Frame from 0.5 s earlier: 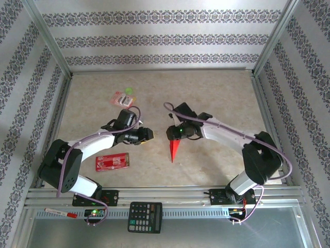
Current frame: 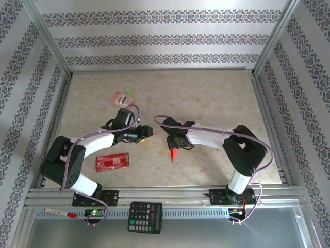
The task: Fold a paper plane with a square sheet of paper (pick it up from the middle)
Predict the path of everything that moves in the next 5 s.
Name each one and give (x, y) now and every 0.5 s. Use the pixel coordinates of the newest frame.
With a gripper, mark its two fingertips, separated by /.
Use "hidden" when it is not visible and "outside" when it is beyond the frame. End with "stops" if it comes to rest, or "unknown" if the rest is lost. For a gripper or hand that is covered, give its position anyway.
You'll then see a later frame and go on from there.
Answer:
red paper plane: (174, 141) (175, 137) (175, 133) (170, 131) stops
robot's left gripper: (148, 137)/(154, 134) (148, 138)/(154, 135) (154, 141)/(159, 137) (159, 141)/(164, 137) (162, 138)/(165, 134) (165, 131)/(166, 131) (162, 130)/(162, 130) (162, 132)/(164, 130) (148, 128)/(152, 124) (94, 108)/(112, 104) (96, 118)/(114, 117)
robot's right gripper: (173, 144)/(183, 142) (180, 142)/(183, 142) (179, 136)/(179, 136) (174, 134)/(174, 134) (173, 134)/(173, 134) (173, 135)/(173, 135) (175, 135)/(175, 135) (175, 135)/(177, 136) (190, 125)/(195, 128) (215, 111)/(234, 113) (220, 110)/(238, 113)

